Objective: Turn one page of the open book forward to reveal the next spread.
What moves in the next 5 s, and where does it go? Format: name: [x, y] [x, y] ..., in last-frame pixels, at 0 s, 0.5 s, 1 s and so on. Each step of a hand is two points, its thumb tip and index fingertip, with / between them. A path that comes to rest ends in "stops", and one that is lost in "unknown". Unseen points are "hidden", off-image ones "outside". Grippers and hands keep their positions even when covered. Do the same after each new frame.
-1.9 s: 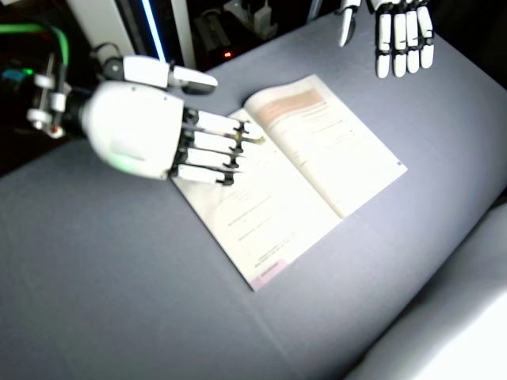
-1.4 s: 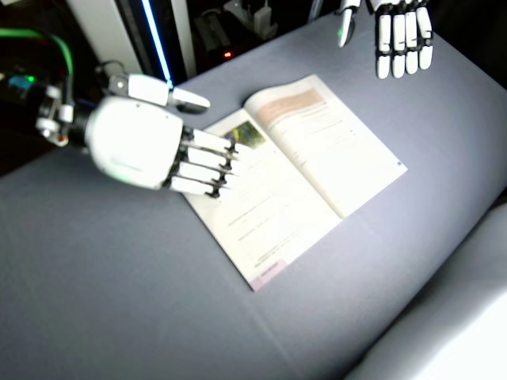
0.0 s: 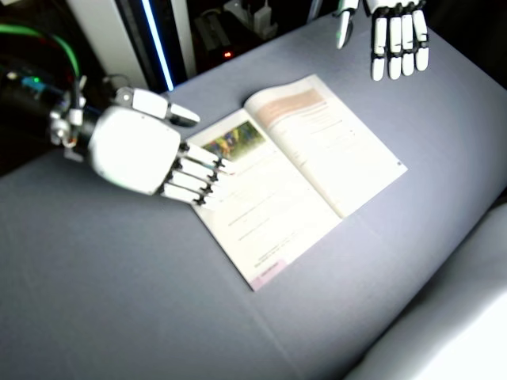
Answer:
book page with photo: [248, 193] [248, 193] [248, 193] [248, 193] [248, 193] [248, 193] [248, 193] [248, 193] [261, 187] [274, 179] [290, 169]
left robot hand: [198, 120]/[234, 167] [197, 122]/[233, 166] [197, 123]/[234, 165] [196, 125]/[235, 165] [193, 127]/[235, 166] [183, 134]/[227, 168] [177, 141]/[219, 172] [178, 142]/[220, 173] [192, 140]/[234, 171] [211, 137]/[250, 166] [234, 130]/[268, 152]
right robot hand: [339, 47]/[377, 79] [337, 49]/[374, 81] [335, 50]/[372, 82] [335, 51]/[371, 84] [334, 51]/[370, 85] [334, 51]/[371, 85] [333, 51]/[369, 85] [331, 53]/[367, 87] [329, 55]/[364, 89] [330, 53]/[366, 87] [332, 54]/[368, 87]

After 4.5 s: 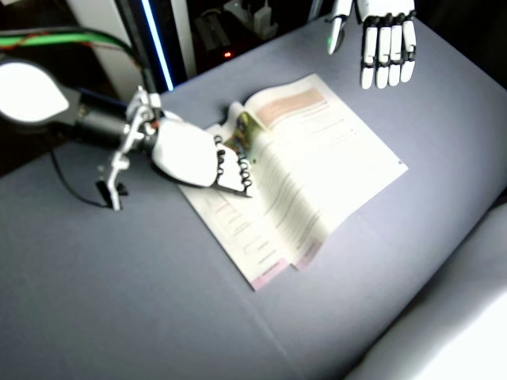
book page with photo: [274, 179] [290, 169] [307, 154] [310, 151] [314, 147] [321, 144] [322, 143] [299, 151] [277, 176] [253, 193] [248, 193]
left robot hand: [211, 137]/[250, 166] [234, 130]/[268, 152] [255, 115]/[287, 131] [268, 108]/[298, 123] [282, 101]/[311, 113] [295, 92]/[324, 101] [305, 74]/[336, 79] [305, 48]/[335, 53] [308, 23]/[336, 25] [300, 24]/[334, 25] [255, 65]/[297, 88]
right robot hand: [330, 53]/[366, 87] [332, 54]/[368, 87] [333, 53]/[370, 87] [334, 52]/[371, 85] [336, 51]/[373, 83] [338, 50]/[378, 82] [350, 48]/[391, 77] [358, 44]/[399, 72] [366, 40]/[409, 67] [365, 36]/[409, 63] [363, 36]/[406, 63]

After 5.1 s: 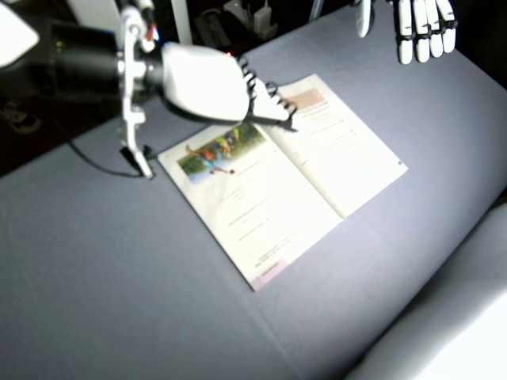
book page with photo: [248, 193] [248, 193] [248, 193] [248, 193] [252, 191] [271, 178] [296, 162] [318, 147] [323, 145] stops
left robot hand: [245, 75]/[288, 103] [191, 123]/[240, 160] [166, 140]/[221, 180] [161, 146]/[212, 184] [167, 147]/[215, 185] [197, 140]/[243, 172] [232, 128]/[274, 152] [262, 111]/[300, 123] [281, 92]/[313, 95] [292, 71]/[321, 71] [296, 49]/[325, 50]

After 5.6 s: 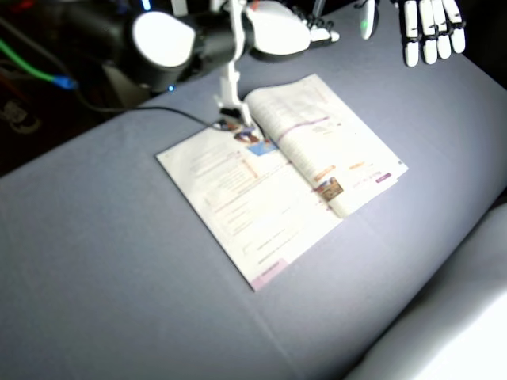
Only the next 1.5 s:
left robot hand: [301, 22]/[330, 25] [265, 16]/[313, 36] [224, 13]/[299, 59] [164, 49]/[228, 115]
right robot hand: [365, 39]/[411, 65] [364, 26]/[411, 52] [360, 2]/[412, 24] [361, 1]/[414, 23]

